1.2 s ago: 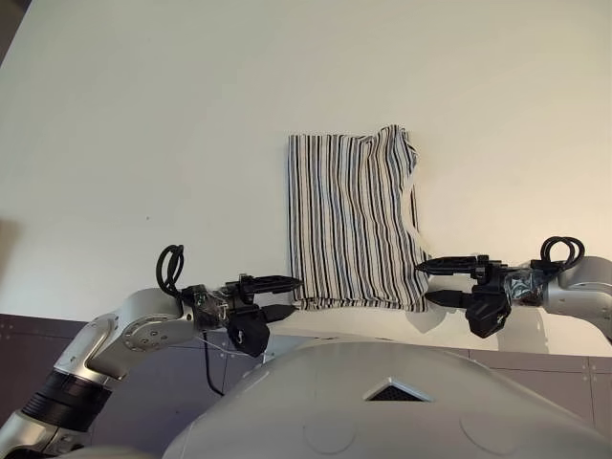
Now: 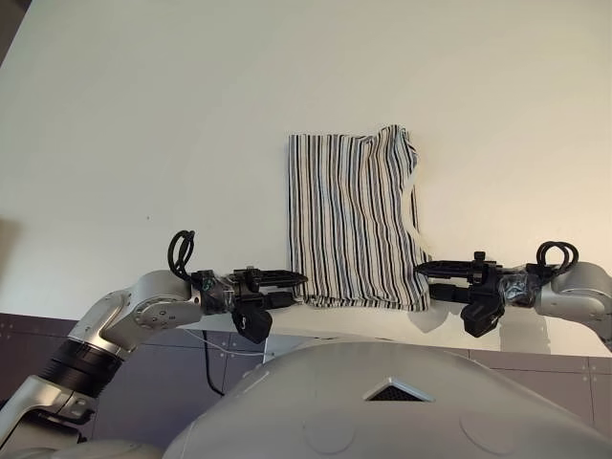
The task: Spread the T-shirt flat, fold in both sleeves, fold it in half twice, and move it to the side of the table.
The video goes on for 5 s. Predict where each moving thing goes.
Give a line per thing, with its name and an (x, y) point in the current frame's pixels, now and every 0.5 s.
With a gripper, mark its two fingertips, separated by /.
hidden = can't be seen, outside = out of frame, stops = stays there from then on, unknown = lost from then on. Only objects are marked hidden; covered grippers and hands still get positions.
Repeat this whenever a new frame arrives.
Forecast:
striped T-shirt: (356, 222) (353, 220) (353, 208) (349, 186) (342, 164) (342, 157) (400, 148) (472, 138) (544, 127) (558, 125) (558, 125)
left gripper: (308, 278)/(302, 299) (300, 283)/(298, 289) (295, 225)/(293, 222) (290, 169)/(287, 161) (283, 142)/(277, 134) (277, 127)/(261, 113) outside outside outside outside outside
right gripper: (414, 269)/(421, 290) (409, 281)/(412, 285) (423, 226)/(425, 224) (419, 161)/(421, 156) (398, 124)/(402, 117) (390, 118)/(403, 104) outside outside outside outside outside

